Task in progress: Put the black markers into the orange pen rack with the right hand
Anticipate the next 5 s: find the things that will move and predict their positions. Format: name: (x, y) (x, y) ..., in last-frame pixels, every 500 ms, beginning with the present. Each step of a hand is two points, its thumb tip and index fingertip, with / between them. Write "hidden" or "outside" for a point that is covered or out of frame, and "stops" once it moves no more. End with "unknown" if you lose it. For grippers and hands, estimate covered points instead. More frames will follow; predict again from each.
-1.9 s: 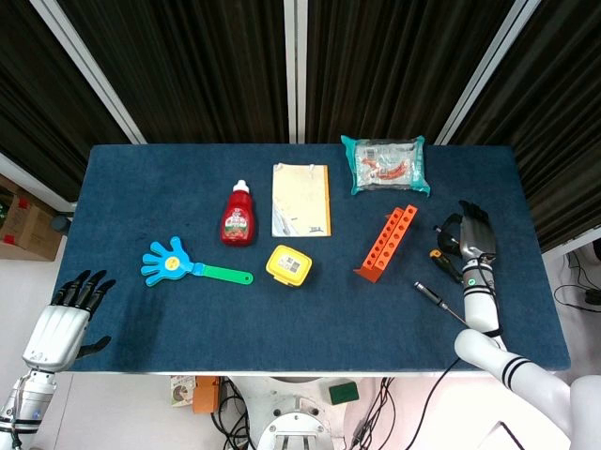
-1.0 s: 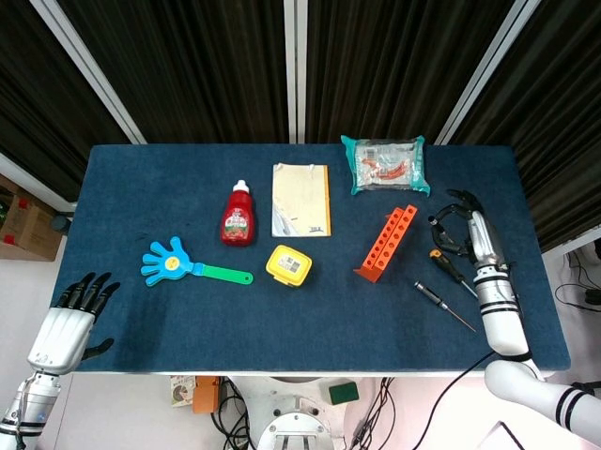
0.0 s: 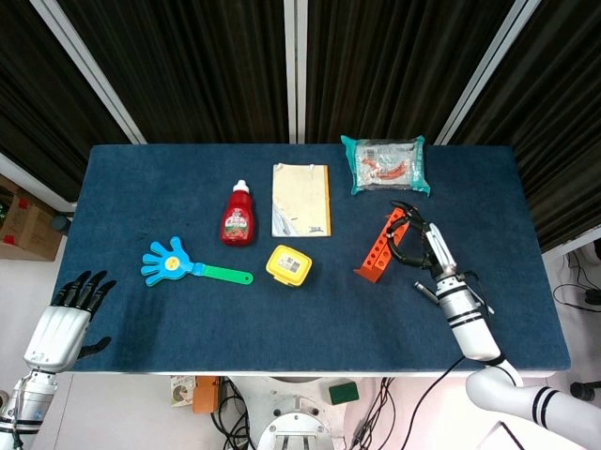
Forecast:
small black screwdriver: (389, 236) (383, 235) (381, 238) (383, 249) (388, 258) (392, 259) (391, 259) (391, 259) (391, 257) (389, 254) (387, 253)
right robot hand: (390, 238)/(390, 230) (384, 237)/(384, 229) (382, 239)/(382, 230) (380, 251)/(384, 228) (386, 259)/(397, 206) (392, 264)/(393, 221) (396, 273)/(393, 242) (397, 272)/(393, 254) (395, 262)/(393, 252) (394, 258)/(393, 249) (391, 255)/(391, 247)

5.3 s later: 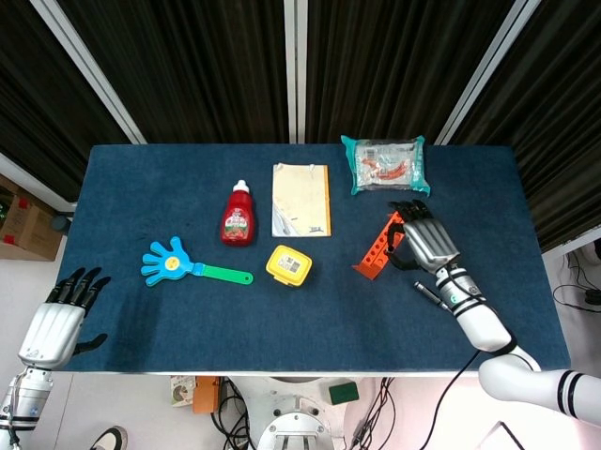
black screwdriver with silver cap: (442, 304) (442, 304) (442, 304) (442, 304) (442, 304) (442, 304) (442, 304) (439, 304) (439, 305) (437, 302) (435, 265)
right robot hand: (390, 255)/(390, 247) (390, 256)/(390, 232) (409, 265)/(407, 216) (434, 282)/(432, 241) (436, 300)/(435, 279) (430, 303)/(432, 278) (424, 305)/(426, 285) (415, 304)/(421, 290) (416, 304)/(421, 291) (418, 301)/(420, 290) (432, 268)/(436, 254)

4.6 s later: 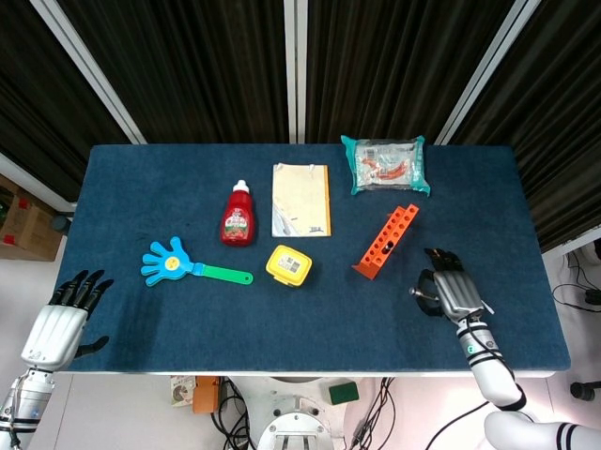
black screwdriver with silver cap: (437, 299) (435, 257) (422, 225) (414, 208) (411, 212) (409, 214) (406, 219) (402, 226) stops
right robot hand: (418, 298)/(420, 287) (436, 261)/(439, 246) (425, 226)/(431, 210) (417, 207)/(424, 191) (413, 210)/(420, 194) (411, 212)/(418, 195) (408, 217)/(416, 201) (404, 226)/(422, 188) (412, 231)/(438, 176) (438, 254)/(463, 207) (446, 269)/(457, 245)

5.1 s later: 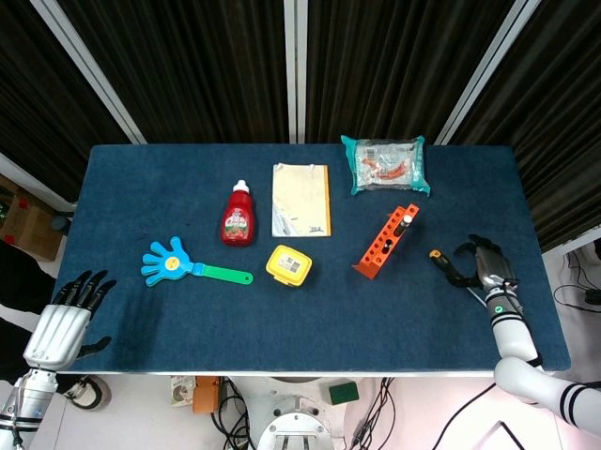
black screwdriver with orange cap: (457, 277) (456, 276) (455, 272) (449, 242) (452, 202) (441, 192) (433, 197) (428, 199) (424, 201) (419, 205) (411, 211)
right robot hand: (447, 272)/(454, 253) (441, 270)/(447, 255) (438, 267)/(443, 254) (443, 243)/(450, 225) (455, 206)/(465, 183) (446, 194)/(454, 172) (437, 199)/(443, 176) (433, 201)/(439, 178) (429, 203)/(436, 180) (423, 207)/(436, 179) (415, 215)/(451, 162)

